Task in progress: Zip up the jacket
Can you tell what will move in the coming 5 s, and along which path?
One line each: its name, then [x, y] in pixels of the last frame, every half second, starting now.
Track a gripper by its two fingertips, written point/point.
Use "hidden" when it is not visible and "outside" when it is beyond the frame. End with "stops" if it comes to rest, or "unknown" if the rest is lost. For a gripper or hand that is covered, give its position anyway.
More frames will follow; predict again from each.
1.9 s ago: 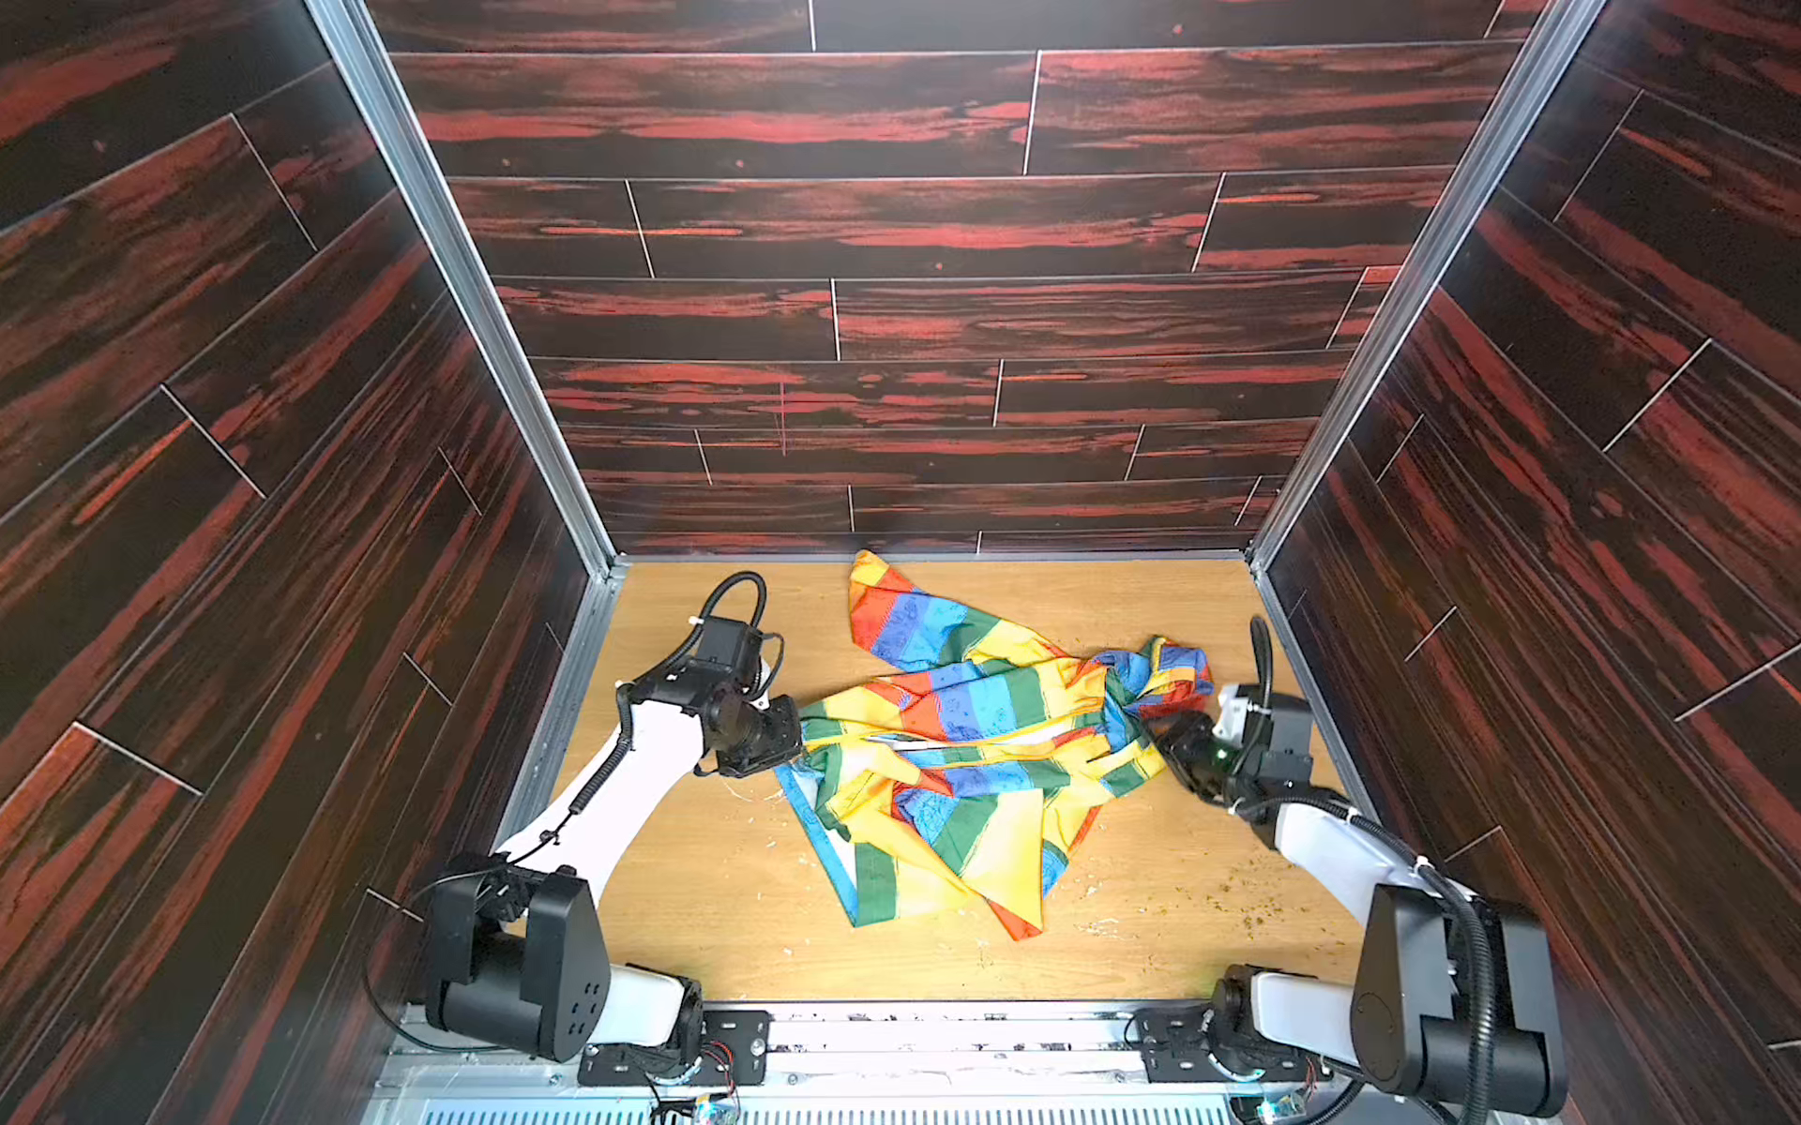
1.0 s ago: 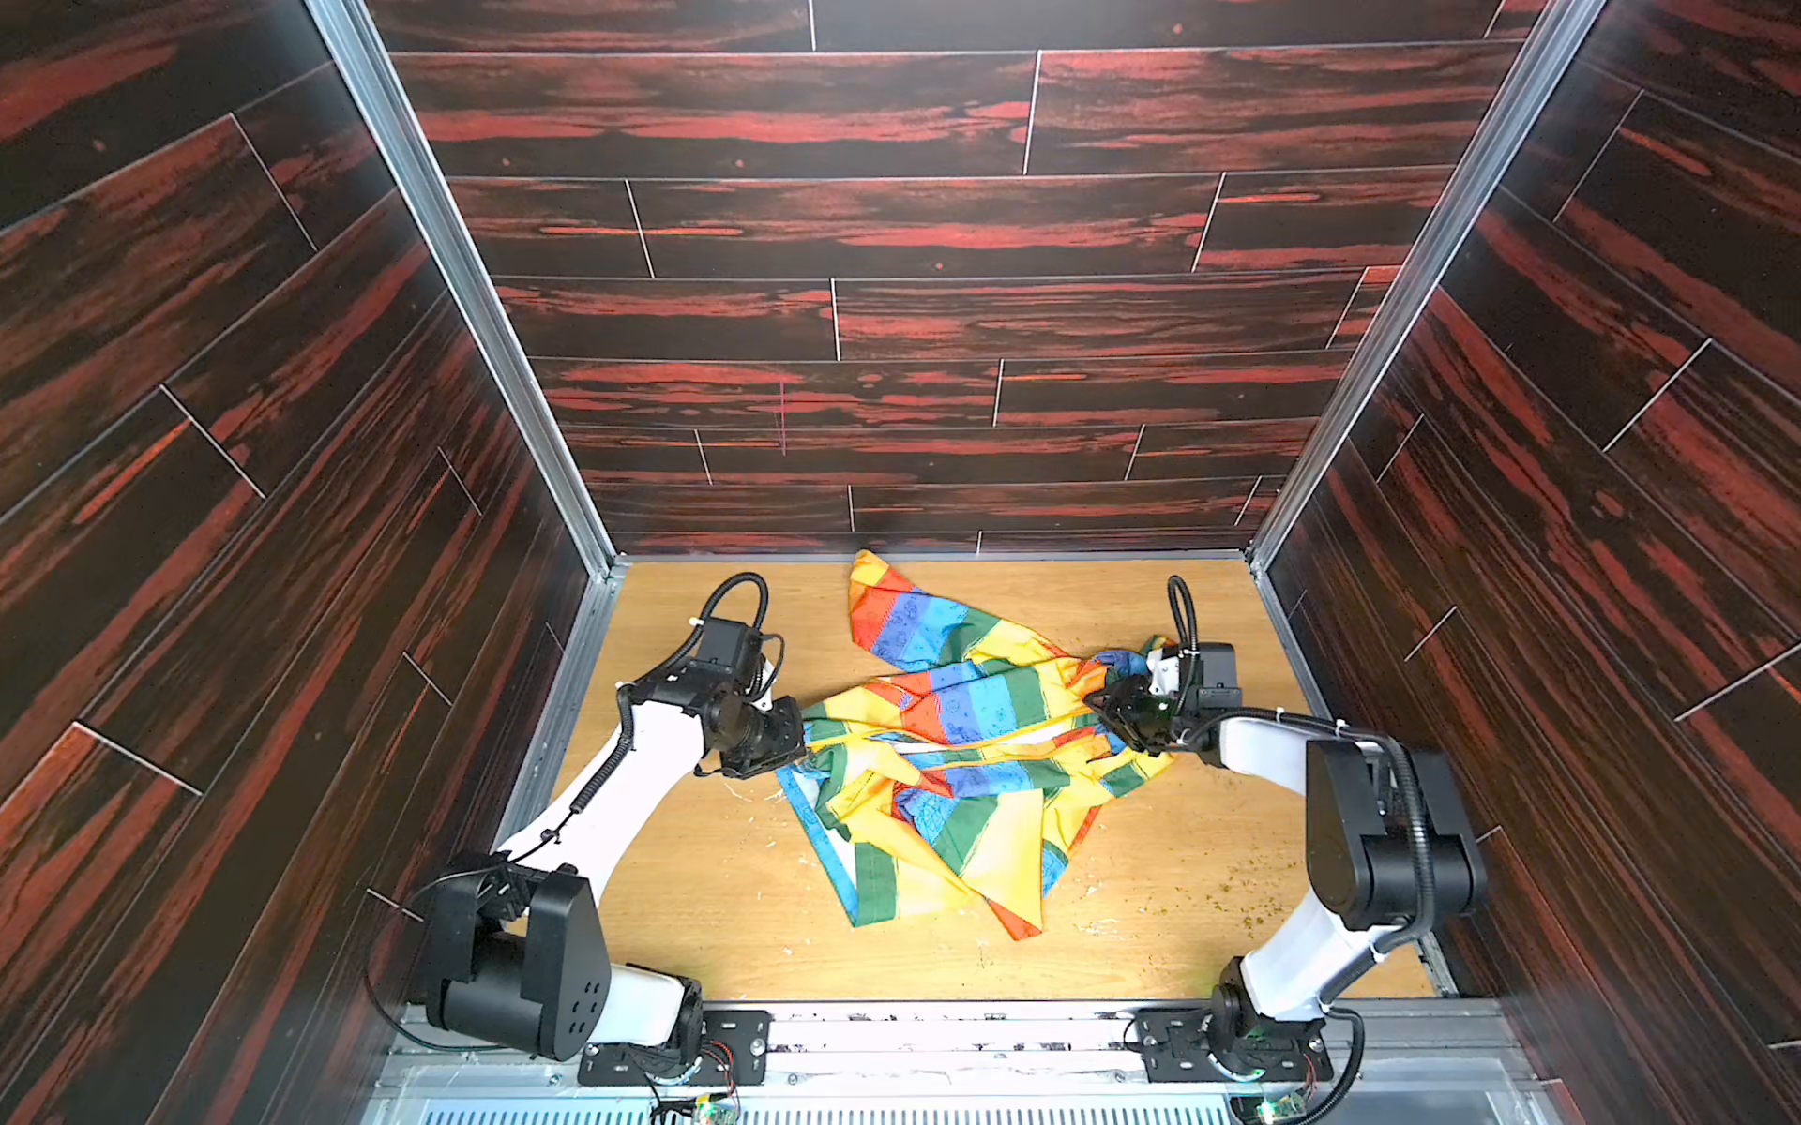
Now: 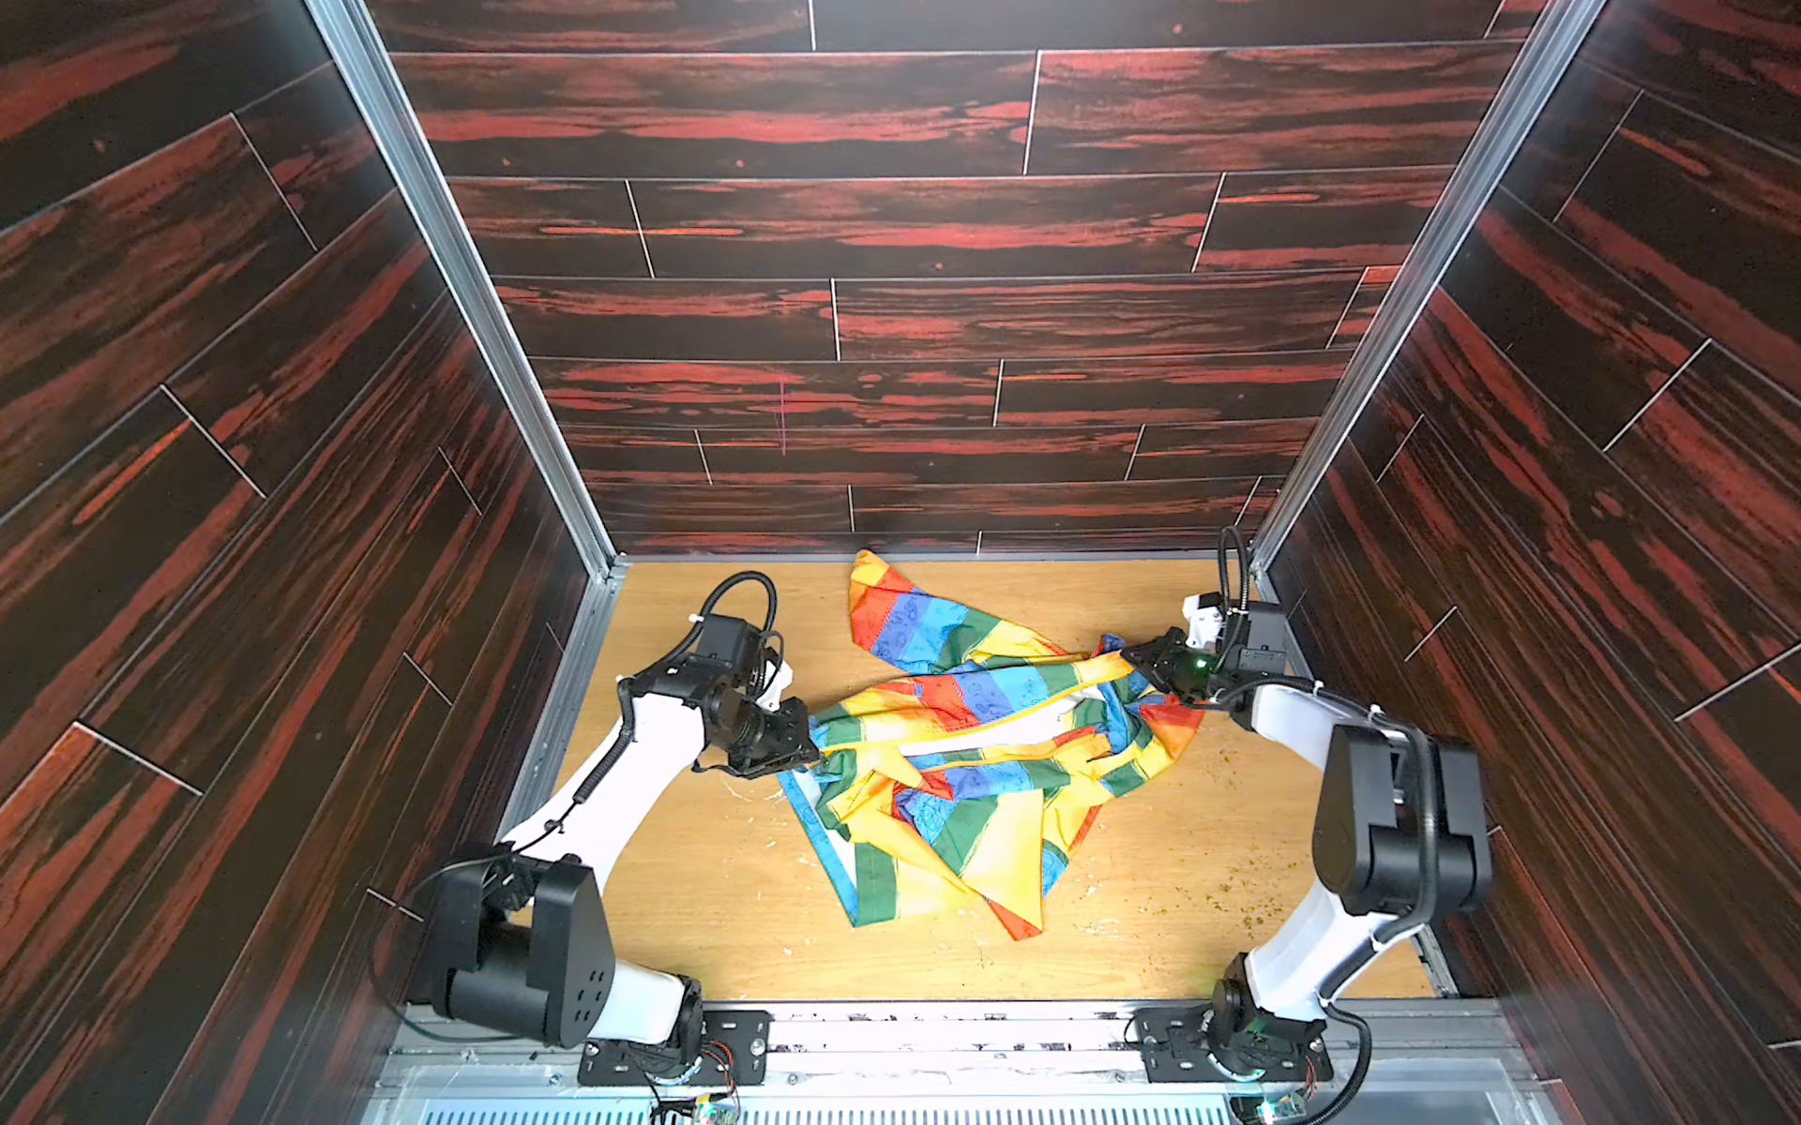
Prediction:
robot's right gripper: [1125, 651]/[1126, 652] [1125, 661]/[1137, 675] [1125, 652]/[1139, 663] [1080, 725]/[1100, 732] [1087, 731]/[1114, 740] [1080, 735]/[1096, 741] [1101, 715]/[1104, 716] [1147, 708]/[1150, 710] [1151, 710]/[1154, 712] [1152, 704]/[1155, 707] [1156, 690]/[1173, 702]

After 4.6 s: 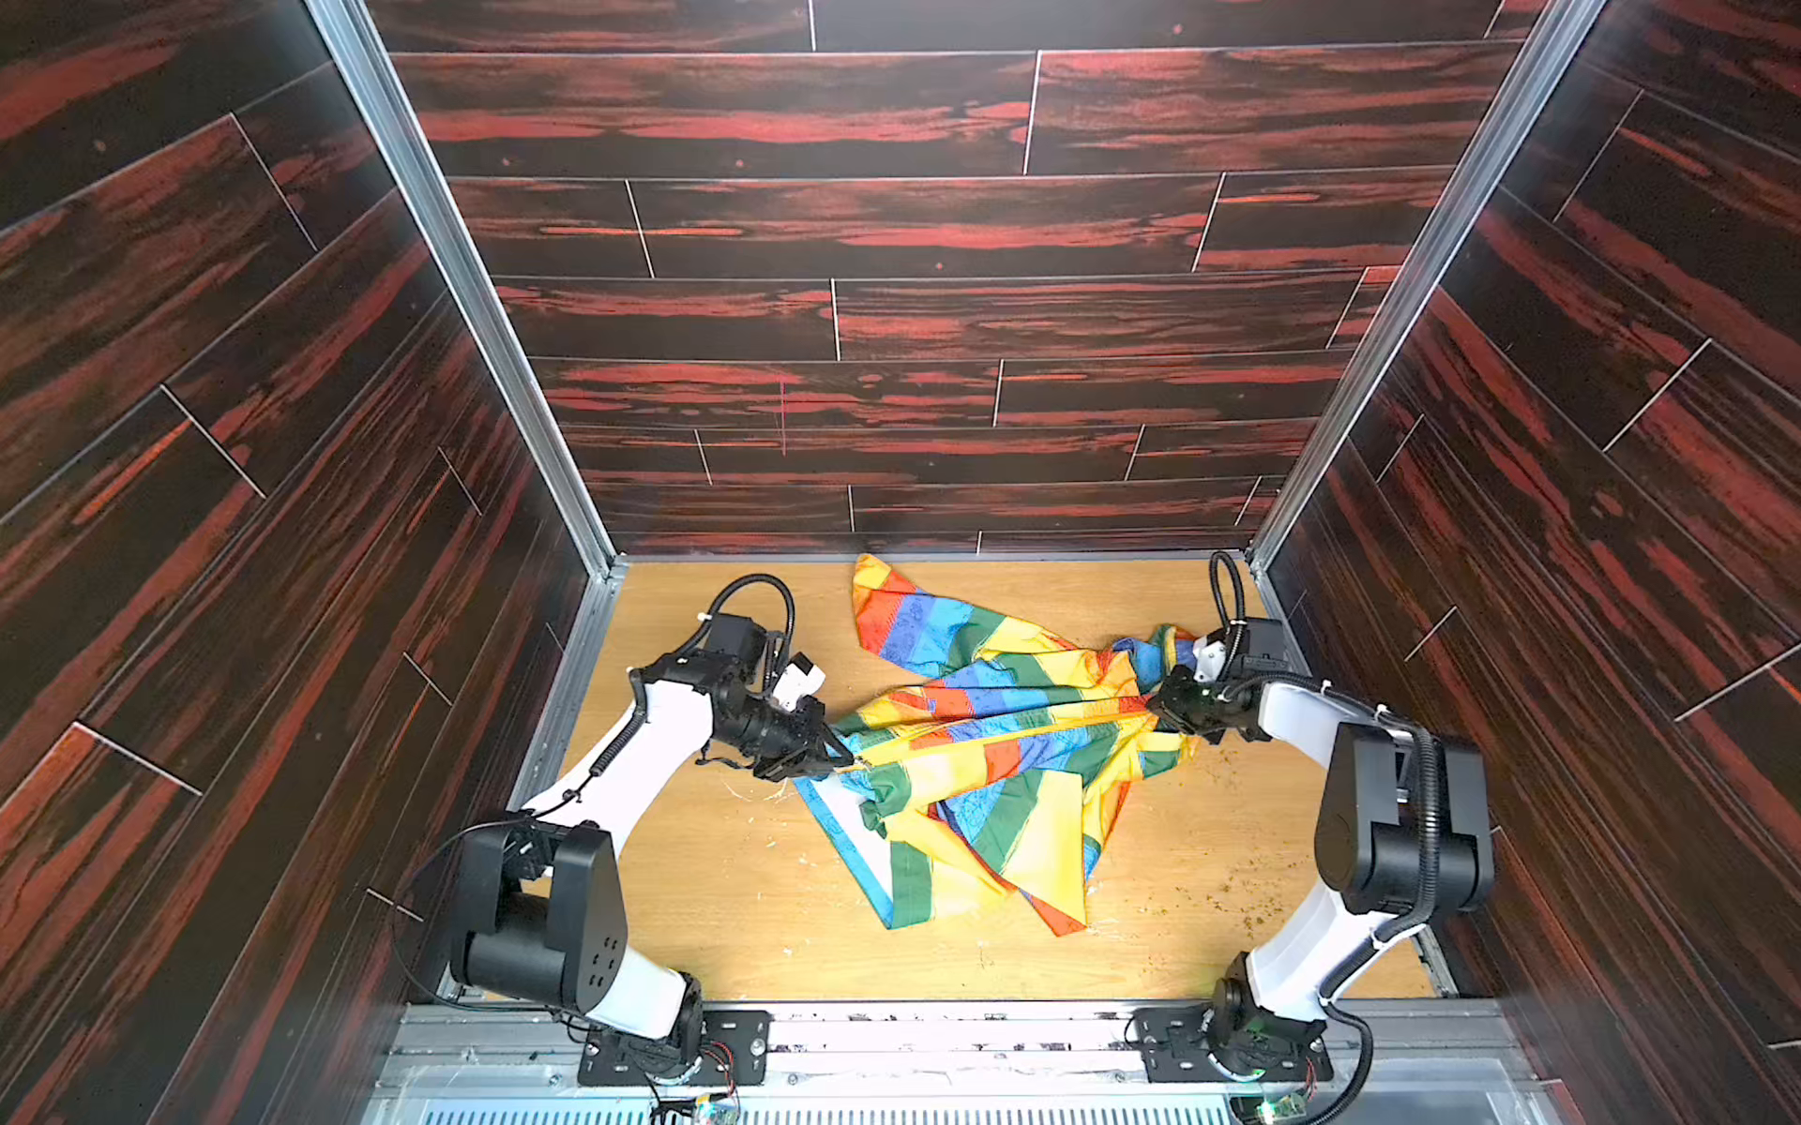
robot's right gripper: [1151, 703]/[1154, 705] [1161, 683]/[1183, 698] [1134, 640]/[1157, 655] [958, 699]/[970, 710] [909, 715]/[918, 731] [885, 736]/[893, 754] [877, 728]/[884, 747] [874, 725]/[880, 745] [872, 718]/[876, 737] [872, 733]/[875, 752] [877, 745]/[880, 760]

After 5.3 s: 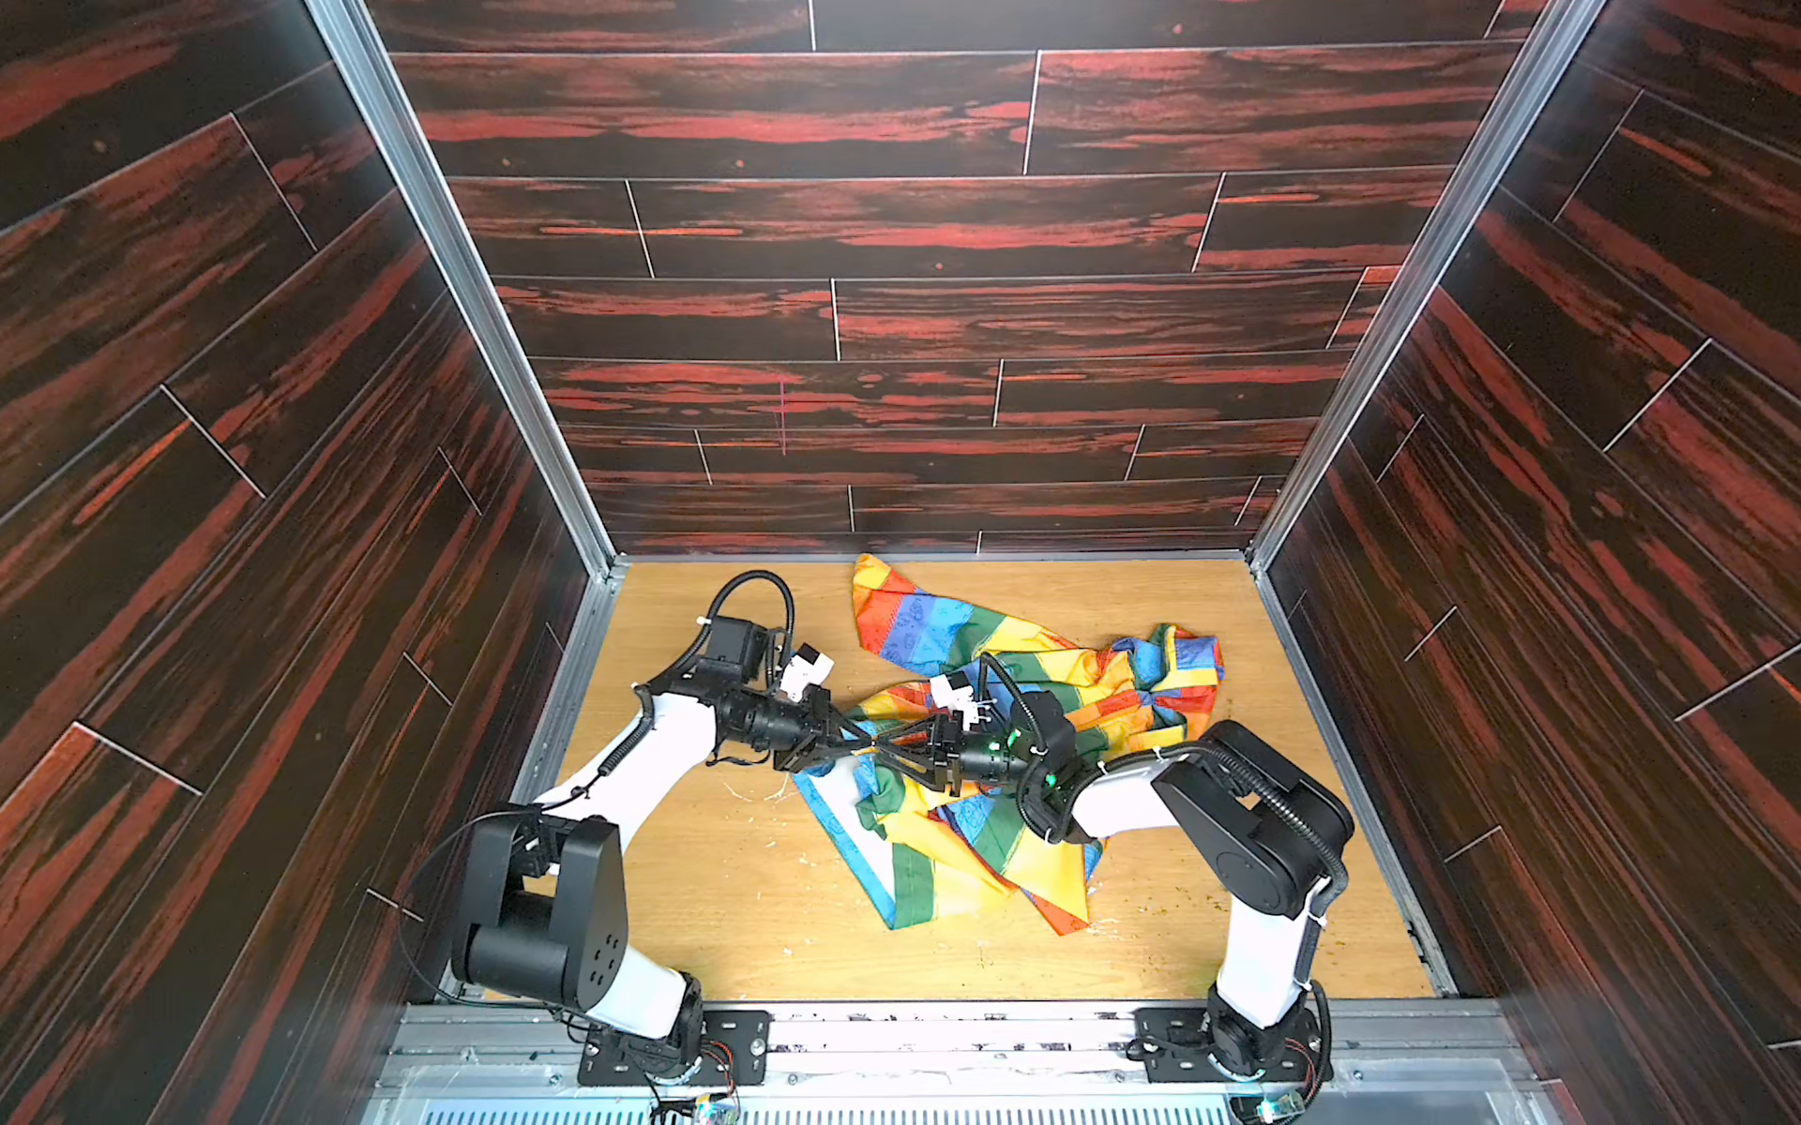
robot's right gripper: [878, 741]/[880, 755] [878, 743]/[879, 750] [879, 747]/[879, 748] [884, 744]/[885, 744] [893, 742]/[894, 743] [900, 742]/[901, 743] [906, 738]/[906, 738] [913, 733]/[914, 733] [918, 731]/[919, 731] [929, 732]/[930, 732] [938, 728]/[939, 729]

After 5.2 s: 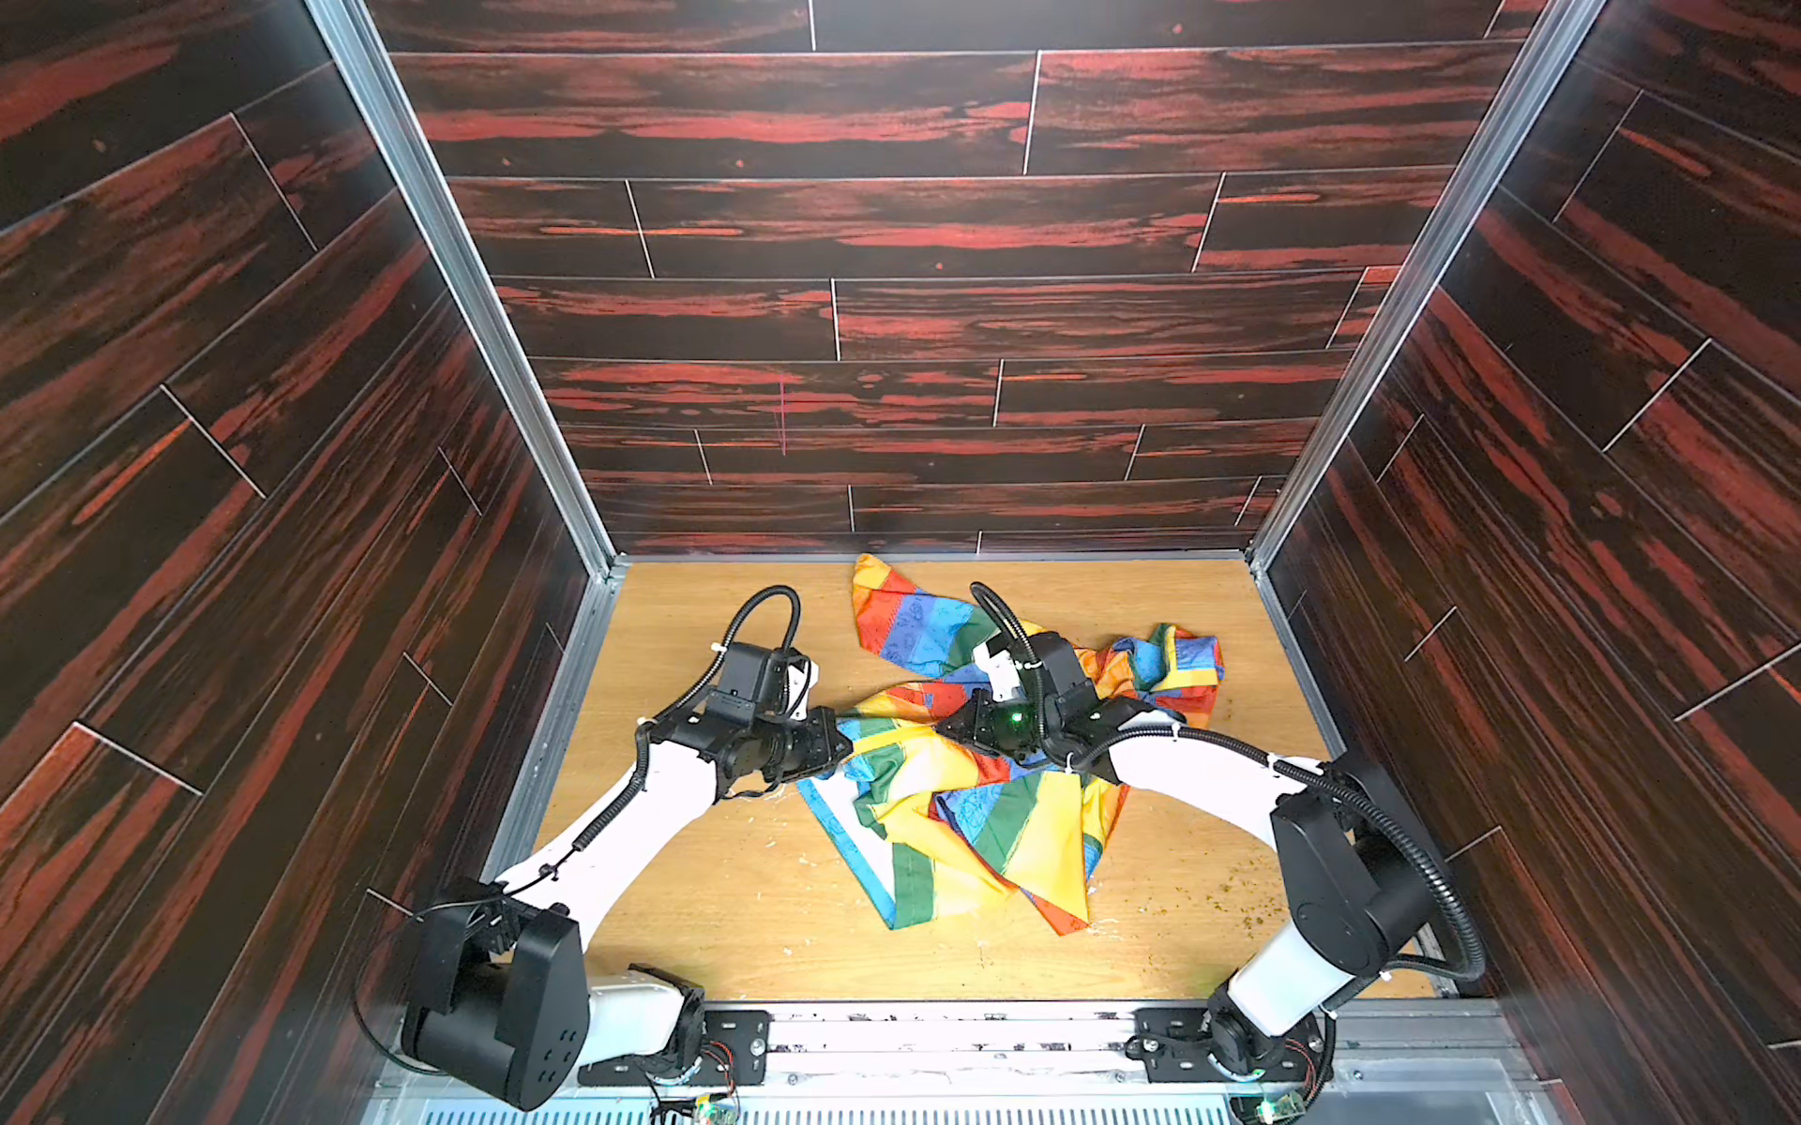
robot's right gripper: [940, 727]/[941, 728] [952, 721]/[953, 722] [966, 721]/[967, 721] [981, 718]/[982, 718] [992, 716]/[993, 716] [1006, 716]/[1007, 716] [1021, 713]/[1022, 714] [1035, 714]/[1036, 714] [1045, 711]/[1045, 712] [1046, 713]/[1047, 713] [993, 712]/[993, 712]

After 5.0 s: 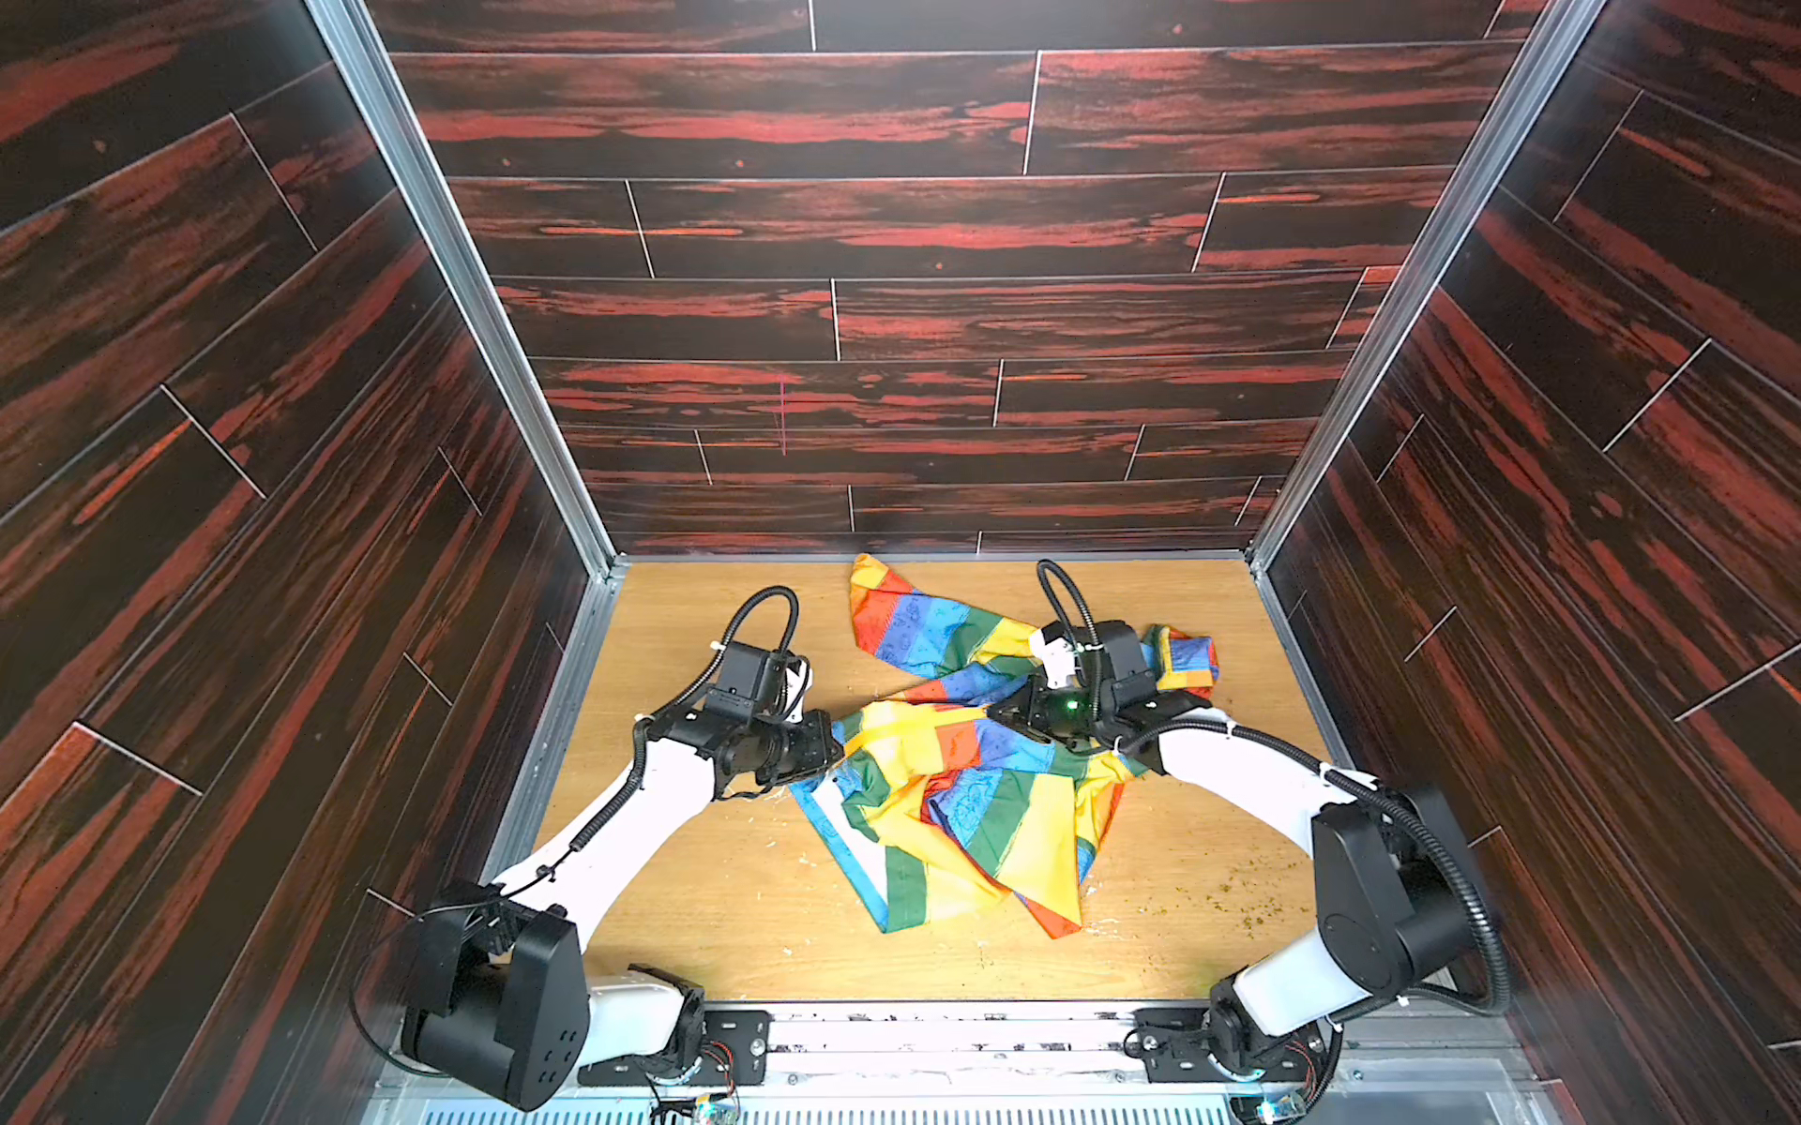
rainbow striped jacket: [991, 745] [974, 751] [946, 761] [948, 759] [940, 757] [940, 757] [943, 757] [946, 754] [950, 644] [964, 618] [960, 659]
robot's left gripper: [839, 755]/[843, 753] [839, 754]/[843, 753] [839, 755]/[843, 753] [799, 756]/[804, 755] [730, 752]/[735, 750] [738, 754]/[743, 751] [748, 752]/[753, 750] [756, 749]/[761, 747] [764, 572]/[768, 569] [767, 653]/[771, 651] [754, 738]/[759, 735]
robot's right gripper: [990, 712]/[990, 713] [968, 716]/[969, 717] [918, 753]/[918, 753] [981, 729]/[981, 729] [1041, 720]/[1041, 720] [1073, 710]/[1074, 710] [1092, 711]/[1093, 712] [1102, 712]/[1103, 713] [1146, 543]/[1147, 544] [1134, 629]/[1134, 629] [1085, 756]/[1085, 756]

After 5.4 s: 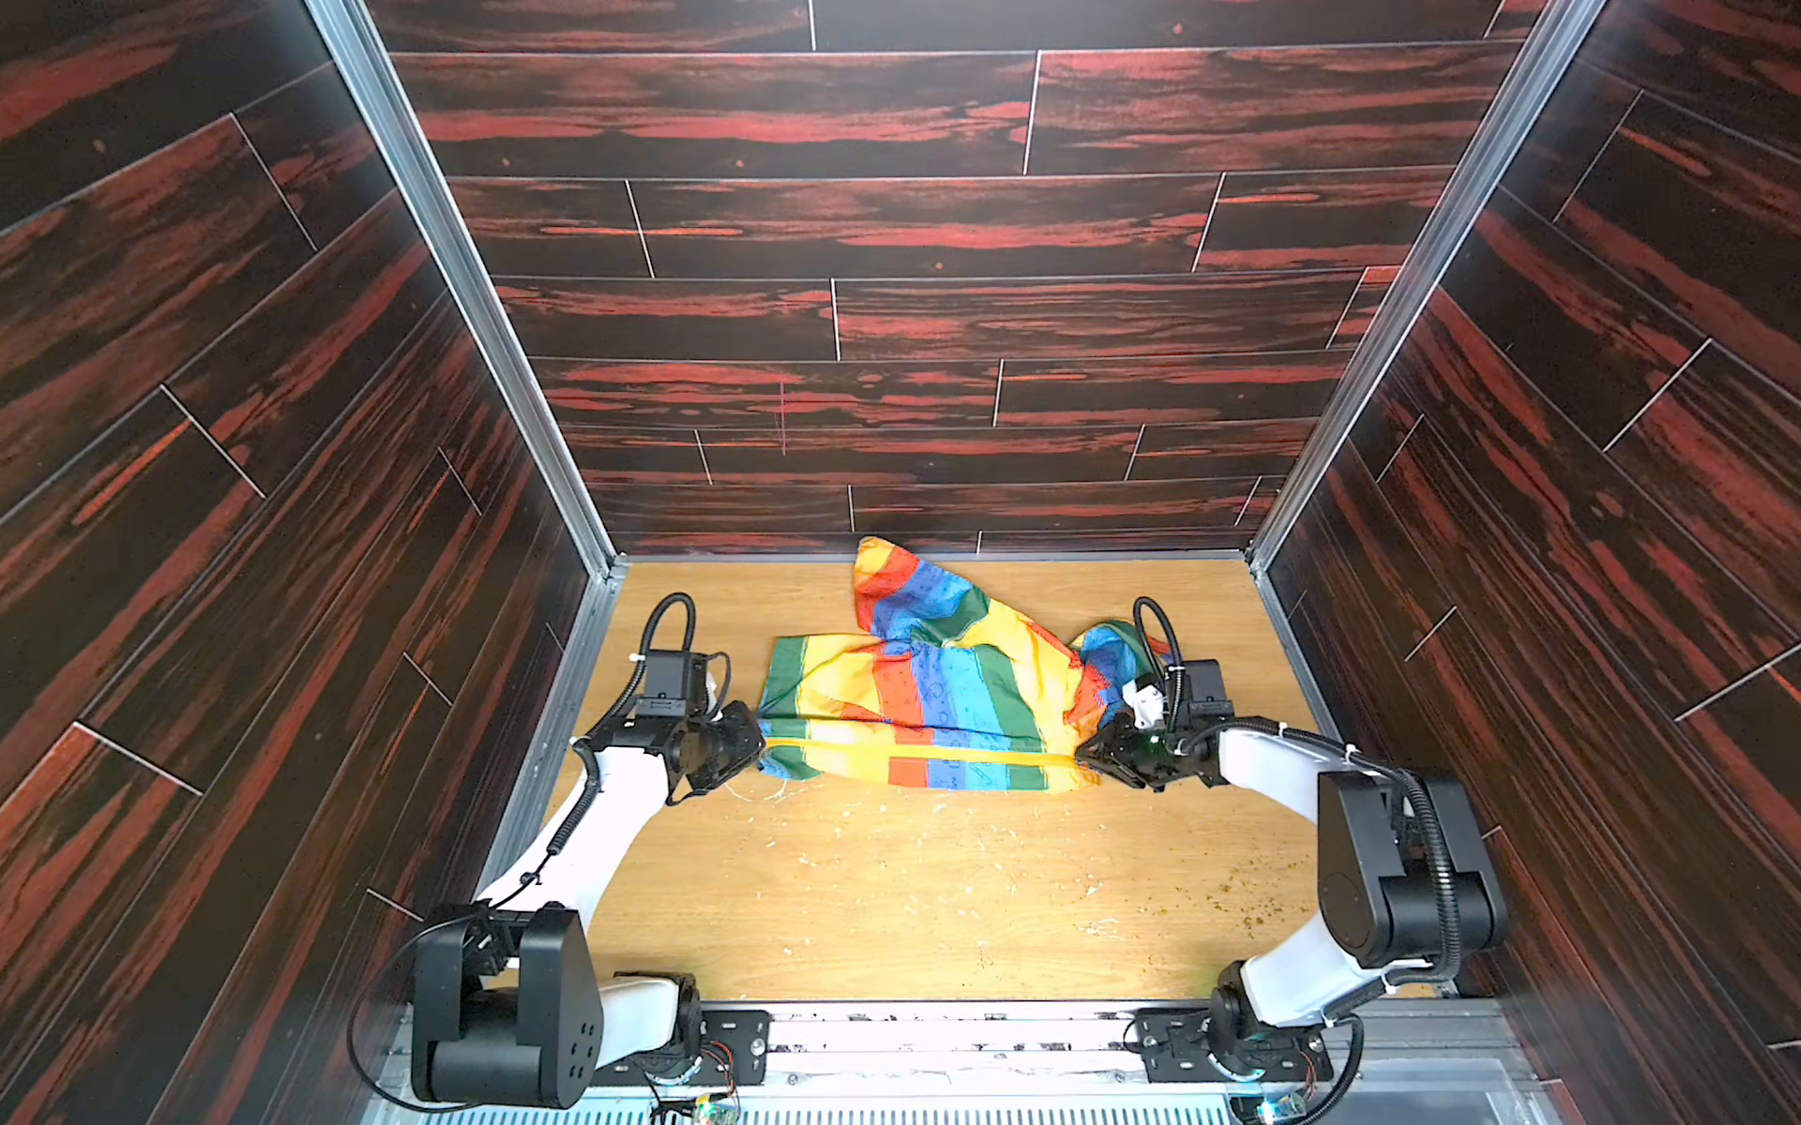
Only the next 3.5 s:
robot's left gripper: [757, 747]/[761, 744] [689, 745]/[752, 709] [596, 650]/[673, 617] [595, 750]/[665, 712] [611, 753]/[674, 720] [632, 720]/[698, 695] stops
robot's right gripper: [1078, 752]/[1092, 761] [1114, 709]/[1142, 723] [1201, 588]/[1238, 602] [1220, 619]/[1296, 650] [1188, 702]/[1261, 723] [1189, 677]/[1261, 694] [1179, 691]/[1249, 705] [1178, 692]/[1248, 705]

